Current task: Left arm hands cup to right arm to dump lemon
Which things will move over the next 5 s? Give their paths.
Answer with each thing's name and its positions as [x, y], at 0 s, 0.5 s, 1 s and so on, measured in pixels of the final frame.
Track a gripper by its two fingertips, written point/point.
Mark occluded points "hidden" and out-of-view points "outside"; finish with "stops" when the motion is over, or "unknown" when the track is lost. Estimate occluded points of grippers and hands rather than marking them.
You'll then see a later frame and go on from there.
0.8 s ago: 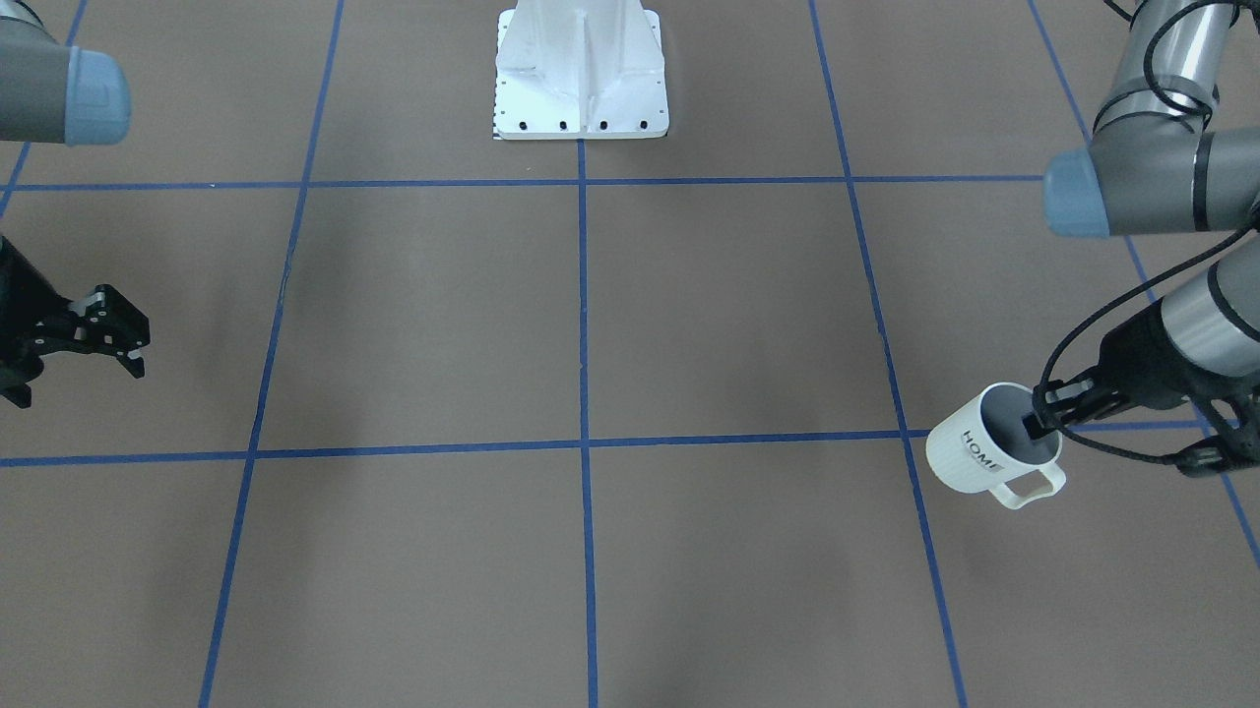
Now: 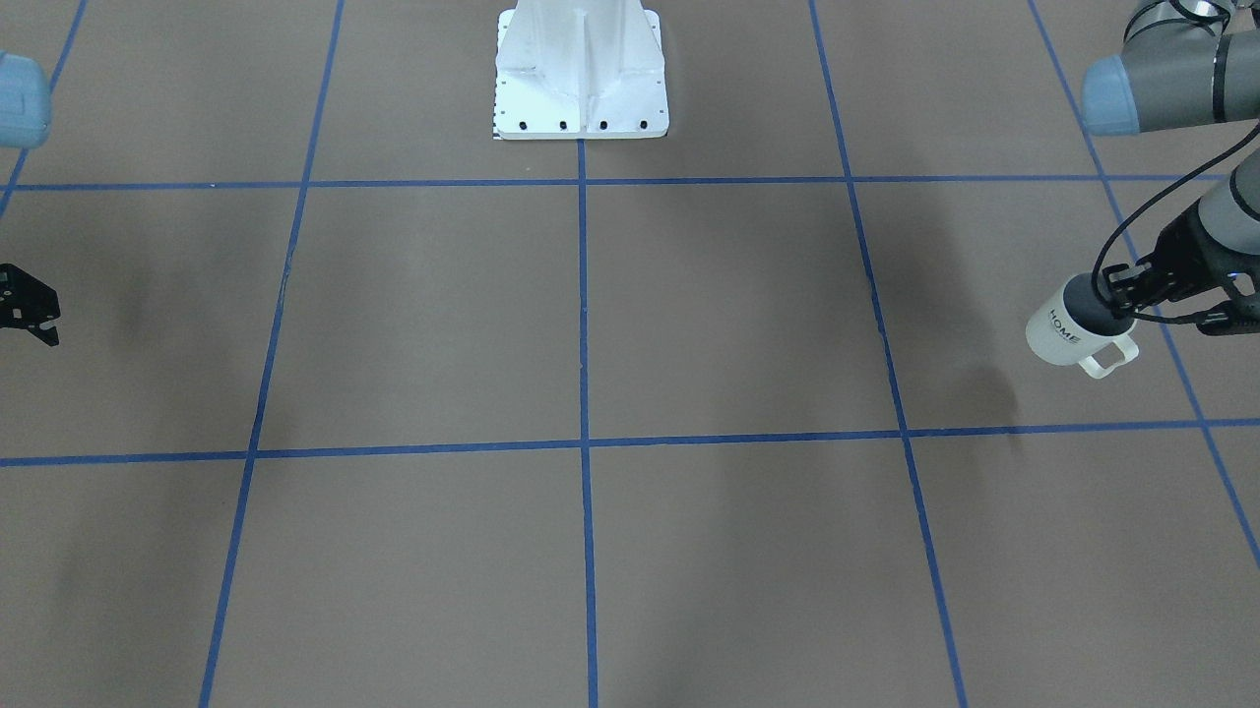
white mug: [1079, 324] [1053, 310] [1039, 309] stops
robot's left gripper: [1120, 313]/[1118, 313] [1090, 301]/[1087, 301] [1071, 299]/[1067, 299] [1098, 296]/[1040, 296] [1168, 293]/[1094, 295] outside/[1249, 305] outside outside stops
robot's right gripper: [50, 339]/outside [45, 333]/outside [46, 332]/outside [50, 329]/outside outside outside outside outside outside outside outside

